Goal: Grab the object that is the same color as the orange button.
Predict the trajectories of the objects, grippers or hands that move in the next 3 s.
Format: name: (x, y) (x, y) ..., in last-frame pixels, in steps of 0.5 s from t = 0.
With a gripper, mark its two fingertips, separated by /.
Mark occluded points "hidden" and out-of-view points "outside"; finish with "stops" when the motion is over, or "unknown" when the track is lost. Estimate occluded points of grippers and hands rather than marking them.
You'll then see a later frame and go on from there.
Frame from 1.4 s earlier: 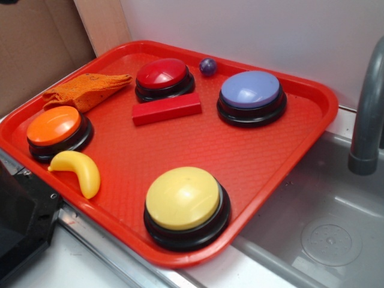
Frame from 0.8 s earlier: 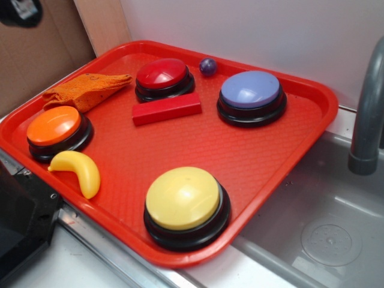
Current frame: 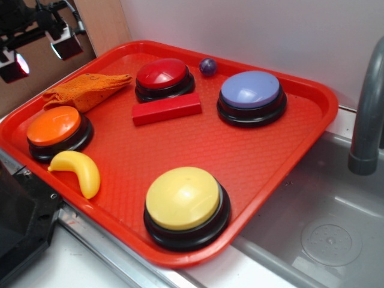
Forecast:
orange cloth: (84, 91) (85, 91) (85, 91) (86, 91) (88, 91) (89, 80) (97, 50)
robot's right gripper: (30, 75)/(72, 57) (39, 102)/(77, 83) (49, 109)/(79, 93) (56, 105)/(71, 97) (59, 101)/(69, 96) (73, 55)/(84, 53) (96, 4)/(108, 3)

